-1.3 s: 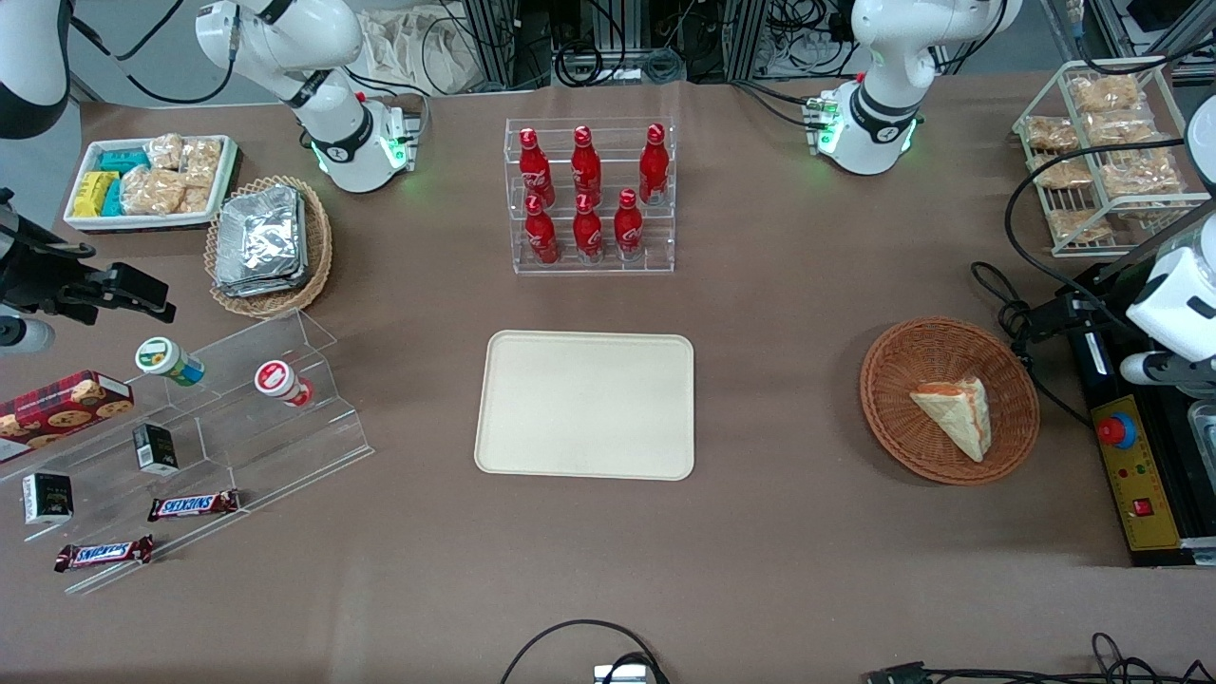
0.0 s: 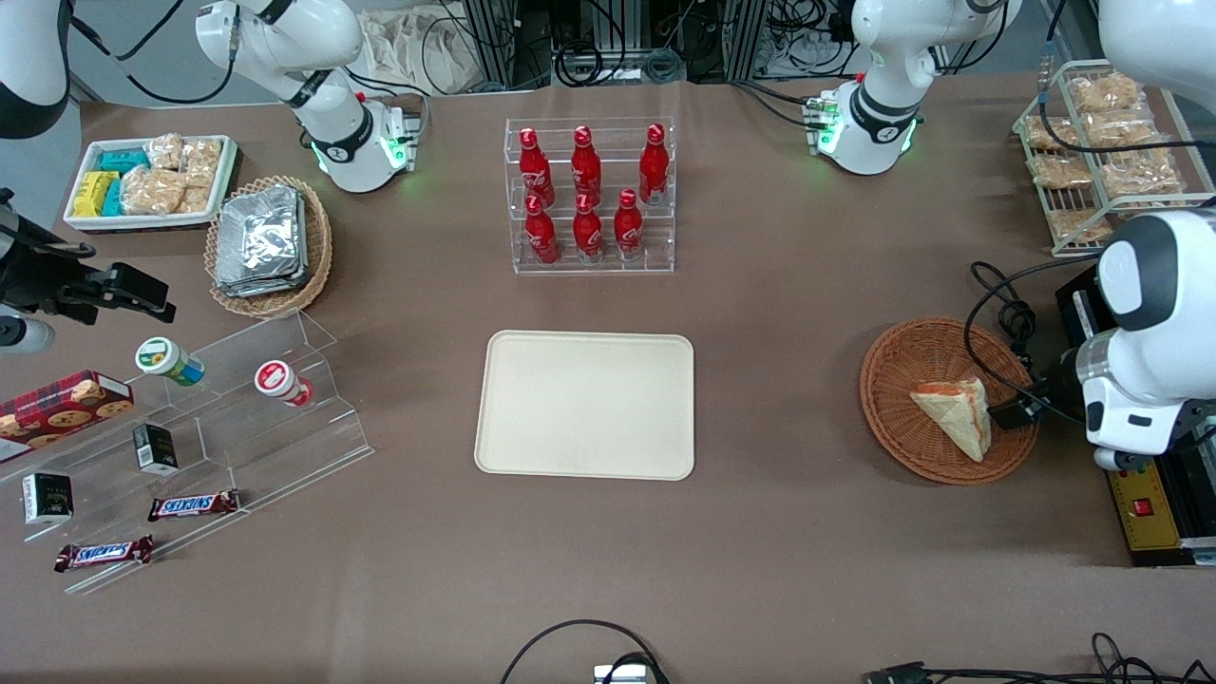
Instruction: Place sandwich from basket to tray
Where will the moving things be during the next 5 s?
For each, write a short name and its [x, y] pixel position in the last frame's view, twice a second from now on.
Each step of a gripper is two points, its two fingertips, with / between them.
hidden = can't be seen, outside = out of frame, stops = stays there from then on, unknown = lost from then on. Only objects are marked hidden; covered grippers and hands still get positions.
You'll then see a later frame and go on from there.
triangular sandwich: [956, 414] [956, 414] [956, 414] [971, 417] [995, 418] [948, 414] [795, 417] [730, 419] [666, 422] stops
gripper: [996, 414]/[1043, 379] [981, 418]/[1017, 382] [946, 417]/[977, 383] [954, 415]/[970, 397] [999, 400]/[1009, 392] [966, 385]/[980, 381] [783, 385]/[796, 385] [691, 406]/[703, 406] [669, 407]/[680, 407] [656, 404]/[682, 401] [677, 387]/[732, 377]

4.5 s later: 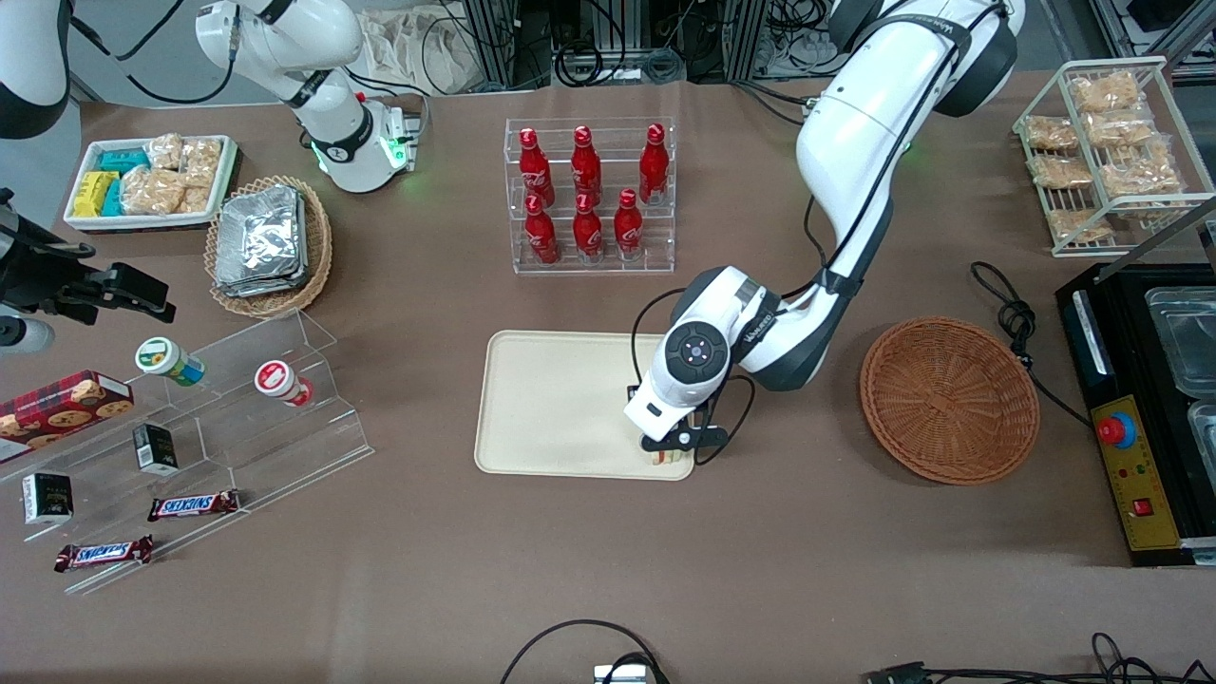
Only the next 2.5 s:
gripper: [655, 404]/[684, 401] [685, 387]/[740, 376] [790, 359]/[850, 346] [909, 352]/[972, 329] [1000, 341]/[1065, 317] [1023, 344]/[1093, 327]

